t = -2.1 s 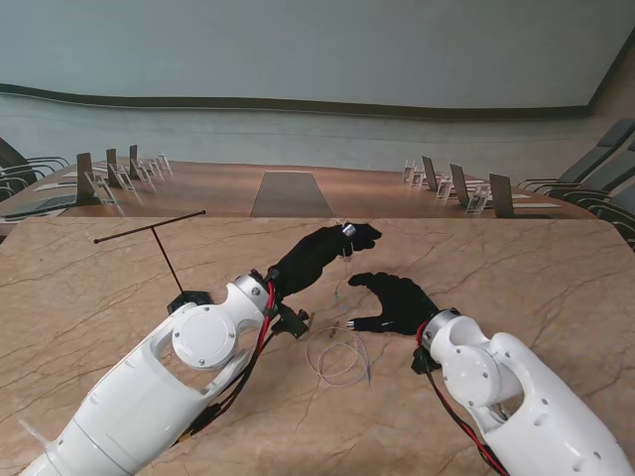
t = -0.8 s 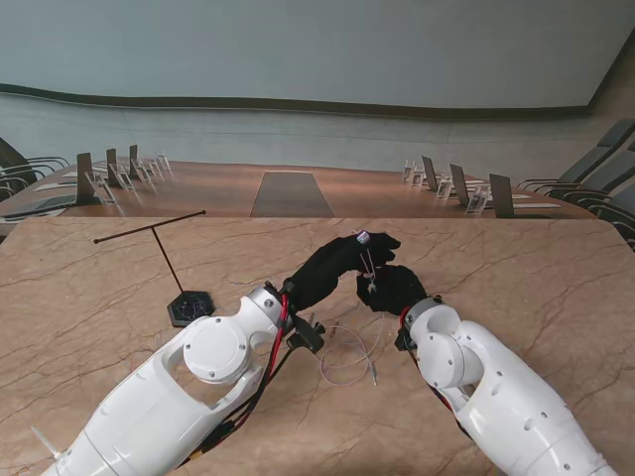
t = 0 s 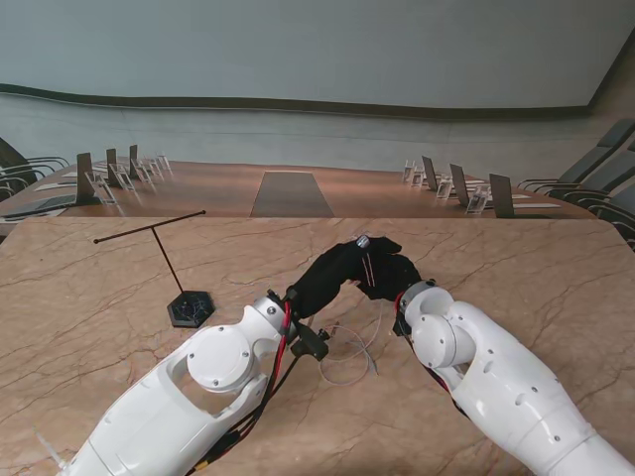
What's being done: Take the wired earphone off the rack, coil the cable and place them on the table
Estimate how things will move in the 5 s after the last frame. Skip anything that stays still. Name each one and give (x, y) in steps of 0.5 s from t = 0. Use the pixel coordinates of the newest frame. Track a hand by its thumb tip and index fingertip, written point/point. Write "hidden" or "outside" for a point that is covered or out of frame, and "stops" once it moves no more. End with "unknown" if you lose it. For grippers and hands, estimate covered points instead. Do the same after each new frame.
pink and blue wired earphone: (357, 327) (361, 310) (369, 297) (368, 302) (363, 309) (356, 312) (347, 317) (343, 319) (345, 319) (360, 311) (364, 308)
left black-gloved robot hand: (365, 239)/(401, 248) (372, 252)/(401, 268) (371, 262)/(402, 281) (367, 260)/(396, 281) (359, 252)/(383, 270) (349, 237)/(372, 250) (347, 229)/(377, 241) (347, 223)/(380, 235) (347, 220)/(384, 231) (352, 232)/(390, 245) (363, 249)/(400, 269)
right black-gloved robot hand: (360, 287)/(359, 277) (373, 252)/(365, 245) (389, 222)/(380, 218) (386, 234)/(378, 231) (381, 258)/(372, 254) (372, 286)/(364, 281) (363, 311)/(356, 311) (361, 324)/(355, 326) (369, 321)/(363, 323) (389, 285)/(384, 277) (387, 249)/(383, 241)

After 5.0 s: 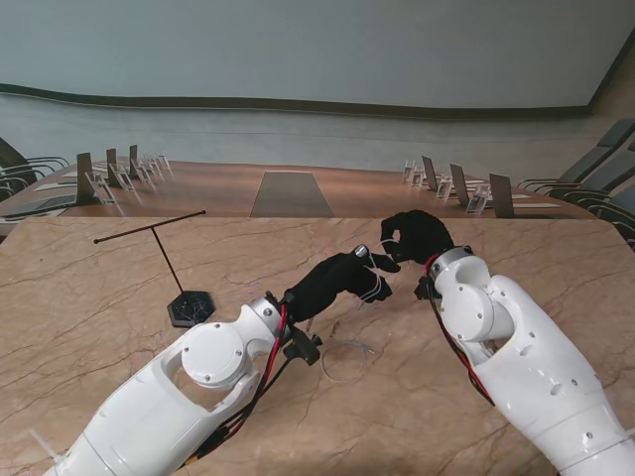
pink and blue wired earphone: (364, 308) (368, 300) (362, 306) (355, 306) (348, 304) (347, 301) (352, 300) (361, 301) (368, 289) (370, 279) (367, 275)
left black-gloved robot hand: (363, 249)/(400, 269) (366, 258)/(398, 282) (353, 249)/(381, 272) (347, 235)/(374, 251) (340, 218)/(371, 231) (342, 215)/(377, 226) (349, 217)/(386, 227) (356, 230)/(393, 242) (356, 246)/(391, 260) (356, 254)/(387, 273) (355, 248)/(382, 266)
right black-gloved robot hand: (387, 249)/(383, 241) (378, 233)/(371, 230) (381, 255)/(372, 252) (369, 286)/(360, 280) (359, 318)/(352, 320) (349, 335)/(343, 338) (345, 332)/(339, 329) (360, 298)/(354, 291) (375, 259)/(369, 252) (377, 237)/(370, 232) (373, 252)/(364, 247)

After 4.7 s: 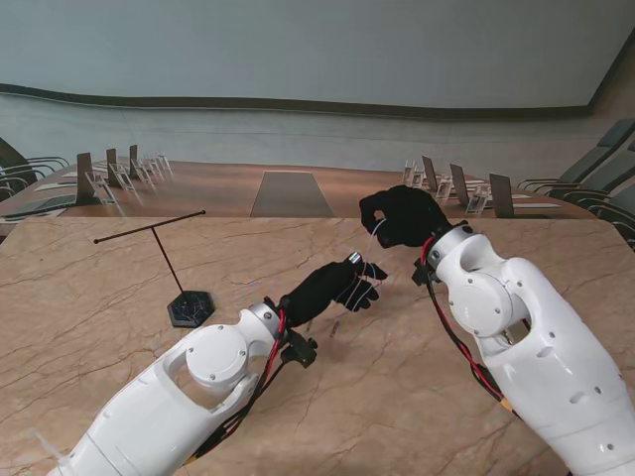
pink and blue wired earphone: (370, 277) (365, 274) (363, 271) (357, 267) (356, 266) (361, 270) (367, 277) (370, 285) (370, 288) (367, 288) (364, 287)
left black-gloved robot hand: (357, 256)/(387, 277) (354, 244)/(380, 260) (346, 225)/(375, 241) (344, 220)/(375, 236) (347, 219)/(378, 236) (353, 226)/(386, 241) (361, 235)/(396, 251) (366, 242)/(403, 259) (363, 254)/(396, 273) (361, 266)/(392, 288) (360, 262)/(386, 283)
right black-gloved robot hand: (376, 233)/(368, 228) (371, 263)/(362, 258) (375, 284)/(368, 278) (363, 311)/(356, 310) (348, 333)/(341, 332) (345, 327)/(338, 323) (348, 312)/(342, 304) (355, 302)/(349, 294) (375, 273)/(370, 264) (390, 234)/(384, 228) (381, 248)/(373, 244)

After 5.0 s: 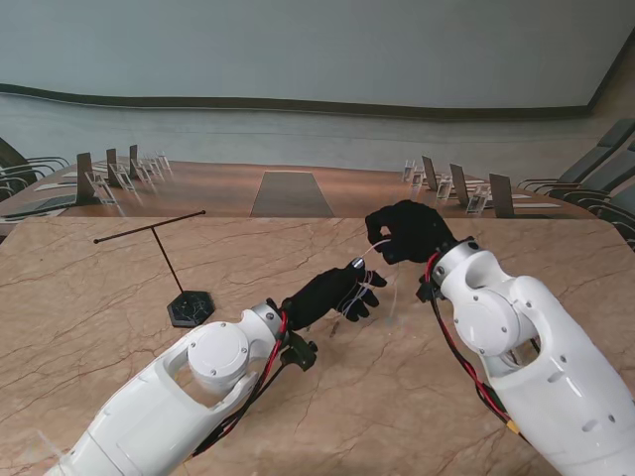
pink and blue wired earphone: (364, 287) (354, 277) (344, 273) (345, 276) (345, 271) (342, 266) (340, 270) (344, 277) stops
left black-gloved robot hand: (360, 262)/(386, 283) (347, 246)/(371, 262) (343, 234)/(368, 251) (346, 236)/(372, 253) (343, 233)/(370, 248) (336, 229)/(365, 242) (335, 235)/(363, 247) (342, 246)/(369, 257) stops
right black-gloved robot hand: (381, 248)/(373, 244) (371, 282)/(362, 277) (357, 331)/(351, 332) (347, 355)/(340, 350) (334, 365)/(335, 326) (356, 360)/(361, 311) (376, 333)/(381, 285) (372, 299)/(373, 260) (357, 291)/(356, 258) (349, 287)/(355, 257) (345, 287)/(353, 252)

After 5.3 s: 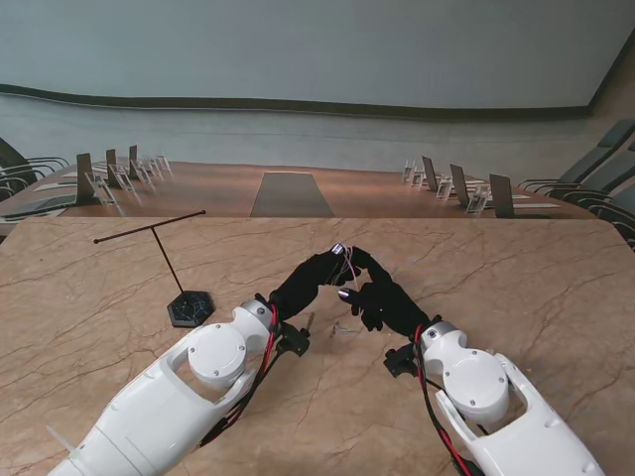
right black-gloved robot hand: (339, 293)/(352, 249) (339, 294)/(352, 253) (338, 298)/(353, 257) (335, 292)/(350, 255) (325, 296)/(344, 260) (336, 295)/(347, 264) (345, 291)/(350, 261) (343, 285)/(350, 256) (334, 284)/(345, 261) (327, 285)/(342, 265) (324, 290)/(340, 268)

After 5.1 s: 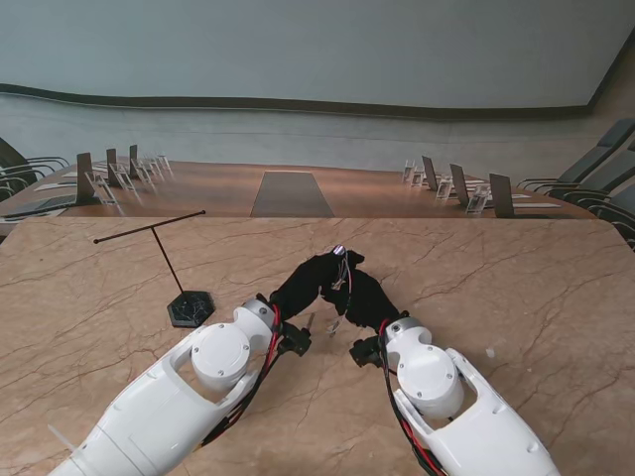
pink and blue wired earphone: (342, 278) (346, 275) (349, 273) (354, 273) (362, 271) (370, 277) (368, 286) (367, 294) (368, 300) (355, 306) (347, 311)
left black-gloved robot hand: (341, 249)/(364, 259) (340, 246)/(363, 257) (340, 249)/(361, 258) (340, 254)/(359, 264) (337, 259)/(355, 277) (324, 261)/(339, 281) (319, 267)/(331, 284) (319, 274)/(328, 288) (319, 281)/(326, 290) (328, 291)/(341, 296) (335, 295)/(348, 300)
right black-gloved robot hand: (323, 291)/(339, 269) (337, 283)/(347, 266) (347, 278)/(351, 261) (359, 275)/(360, 261) (370, 266)/(370, 255) (377, 264)/(373, 253) (374, 274)/(368, 264) (371, 285)/(362, 277) (368, 289)/(360, 282) (359, 293)/(349, 287) (351, 300)/(340, 289)

